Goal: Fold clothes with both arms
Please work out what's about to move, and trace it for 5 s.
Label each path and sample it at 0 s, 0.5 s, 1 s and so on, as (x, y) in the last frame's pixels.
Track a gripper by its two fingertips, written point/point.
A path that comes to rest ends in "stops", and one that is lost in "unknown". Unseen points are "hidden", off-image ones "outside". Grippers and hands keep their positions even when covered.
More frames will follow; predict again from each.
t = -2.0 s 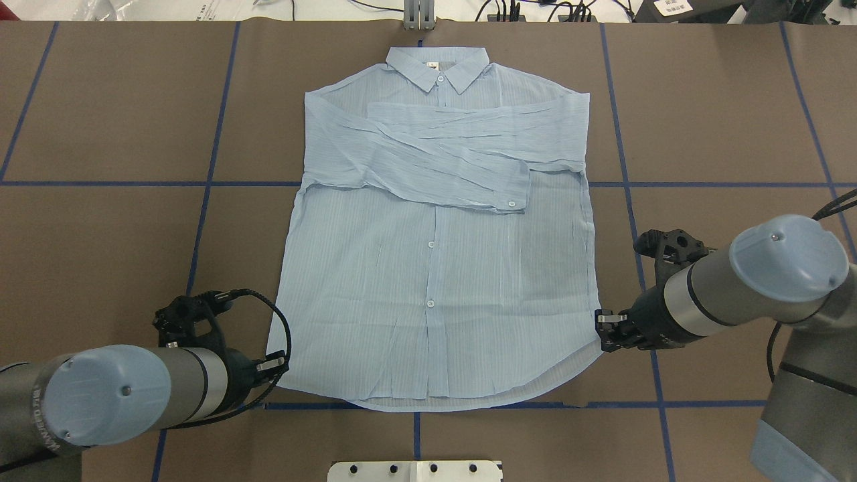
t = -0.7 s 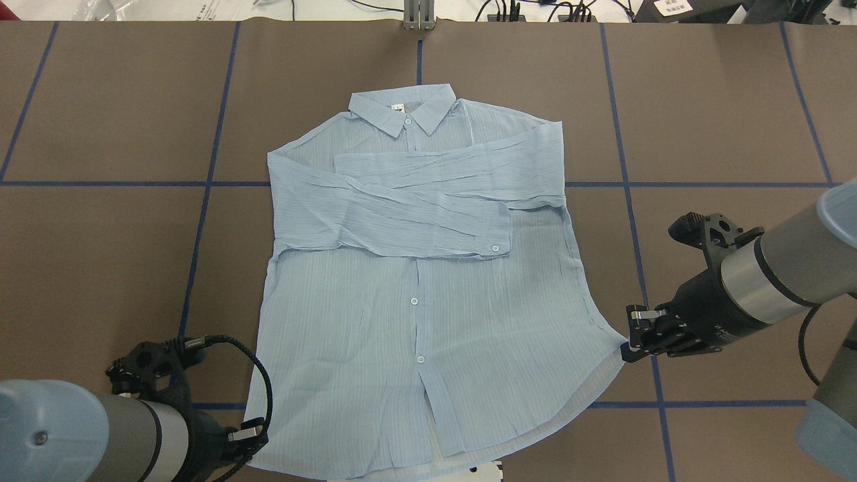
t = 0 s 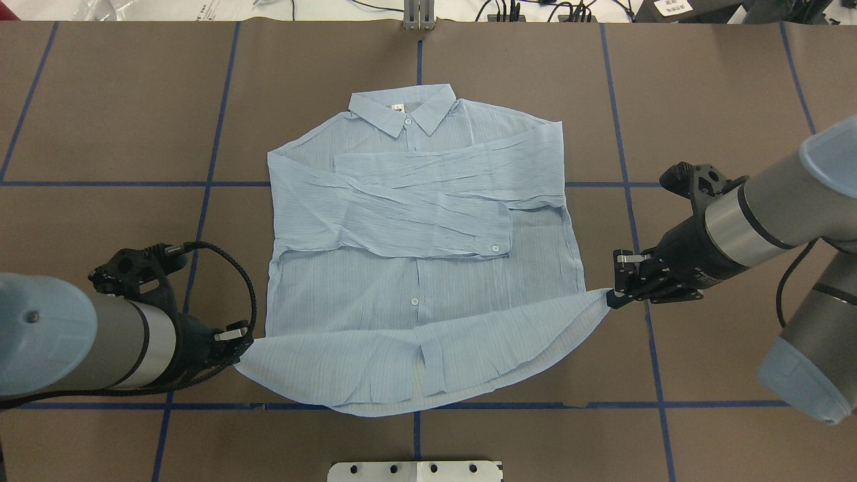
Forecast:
light blue button-up shirt: (419, 257) (419, 232) (420, 219) (420, 209) (420, 200) (420, 196) stops
robot's left gripper: (235, 355)/(235, 355) (239, 336)/(239, 336) (254, 280)/(254, 280) (247, 206)/(247, 206) (270, 170)/(270, 170) (259, 148)/(259, 148) (254, 139)/(254, 139) (259, 138)/(259, 138) (255, 141)/(265, 136) (234, 148)/(276, 127) (233, 147)/(276, 125)
robot's right gripper: (610, 301)/(610, 302) (626, 264)/(627, 264) (614, 233)/(614, 233) (598, 177)/(599, 178) (583, 142)/(583, 142) (580, 129)/(580, 129) (581, 125)/(581, 125) (570, 115)/(570, 115) (568, 115)/(569, 115) (552, 111)/(589, 124) (556, 169)/(602, 180)

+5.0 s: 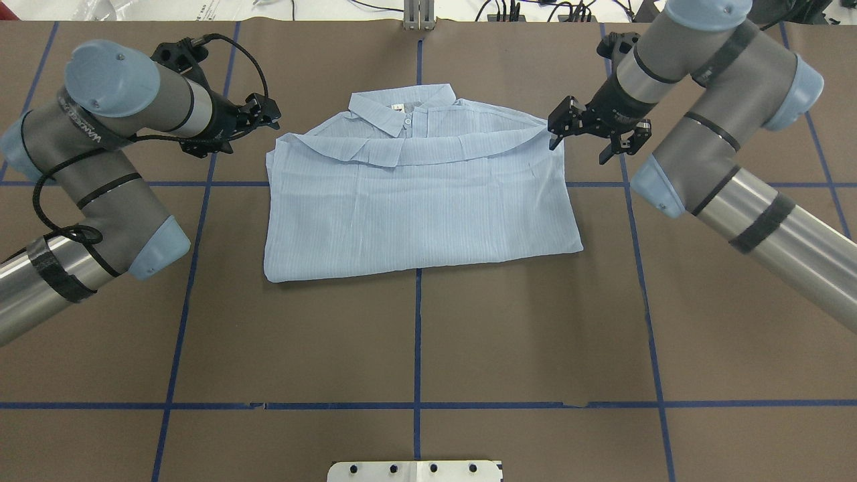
light blue button-up shirt: (419, 190) (419, 190) (419, 190) (419, 190) (425, 196) (451, 225) (495, 285) (523, 342) stops
robot's left gripper: (233, 146)/(276, 124) (234, 146)/(276, 122) (232, 147)/(275, 123) (231, 149)/(273, 125) (231, 149)/(273, 125) (228, 148)/(270, 124) (224, 152)/(266, 126) (227, 154)/(268, 128) (242, 163)/(283, 137) (312, 269)/(353, 237) (337, 329)/(376, 299)
robot's right gripper: (557, 172)/(602, 183) (554, 232)/(600, 236) (555, 246)/(587, 248) (565, 245)/(569, 246) (573, 249)/(573, 249) (620, 305)/(620, 305) (654, 425)/(654, 425) outside outside (550, 352)/(603, 349) (549, 315)/(602, 316)

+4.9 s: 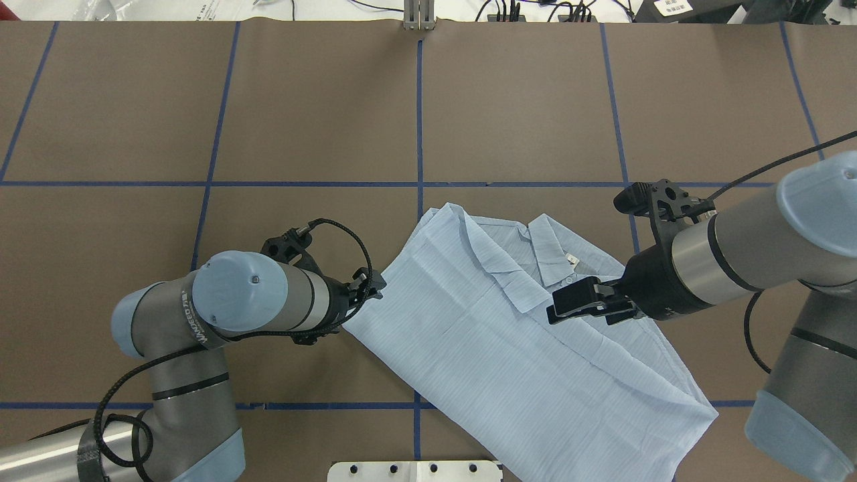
light blue button-up shirt: (524, 344) (524, 344) (524, 344) (523, 344) (514, 335) (482, 310) (450, 266) (427, 229) (419, 219) stops
robot's left gripper: (337, 323)/(377, 292) (336, 335)/(373, 307) (344, 335)/(368, 317) (358, 324)/(358, 324) (348, 276)/(349, 276) (344, 190)/(344, 189) (356, 121)/(356, 120) (362, 79)/(362, 79) (354, 74)/(354, 73) (339, 73)/(349, 67) (316, 82)/(353, 60)
robot's right gripper: (550, 318)/(604, 318) (548, 314)/(601, 315) (549, 313)/(602, 314) (549, 313)/(602, 314) (549, 312)/(602, 313) (551, 306)/(604, 308) (557, 293)/(610, 297) (563, 282)/(615, 287) (563, 280)/(615, 286) (560, 279)/(612, 284) (541, 274)/(593, 278)

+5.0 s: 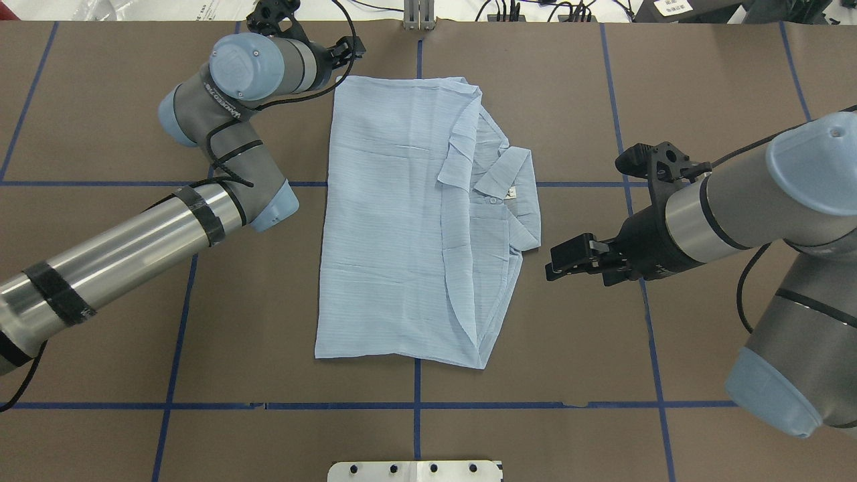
robot's left gripper: (315, 83)/(353, 61) (266, 124)/(309, 100) (247, 151)/(293, 127) (247, 158)/(293, 134) (252, 160)/(297, 136) (257, 163)/(302, 140) (261, 166)/(306, 142) (262, 164)/(308, 141) (272, 188)/(318, 164) (325, 281)/(369, 254) (330, 321)/(373, 295)
robot's right gripper: (539, 274)/(591, 278) (480, 280)/(534, 278) (446, 303)/(496, 290) (434, 313)/(481, 295) (446, 314)/(492, 296) (469, 302)/(515, 284) (511, 284)/(558, 263) (524, 257)/(572, 237) (503, 241)/(553, 223) (500, 248)/(554, 235) (496, 252)/(550, 240)

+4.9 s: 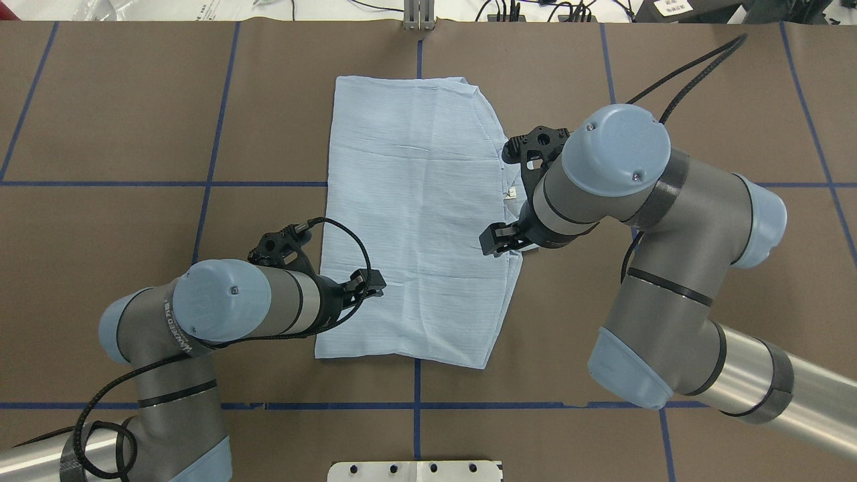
robot's left gripper: (334, 317)/(377, 290) (318, 325)/(362, 300) (314, 328)/(357, 303) (312, 333)/(354, 309) (314, 345)/(354, 323) (312, 348)/(352, 326) (314, 350)/(352, 330) (318, 349)/(351, 332) (323, 347)/(349, 334) (311, 348)/(342, 332) (311, 348)/(342, 332)

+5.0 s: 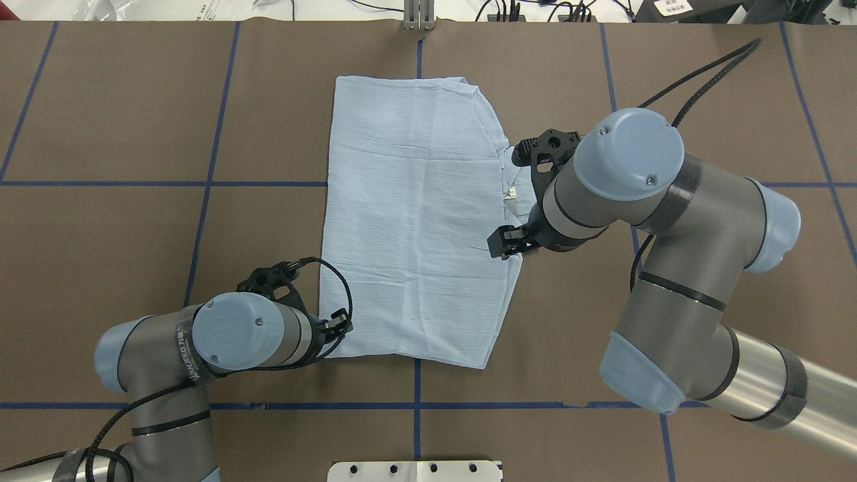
robot's left gripper: (311, 348)/(342, 333) (317, 347)/(341, 334) (327, 343)/(336, 339) (328, 341)/(334, 338) (305, 351)/(346, 329) (302, 353)/(347, 330) (304, 353)/(345, 332) (316, 348)/(339, 336) (323, 346)/(339, 338) (329, 342)/(335, 339) (337, 336)/(338, 335)

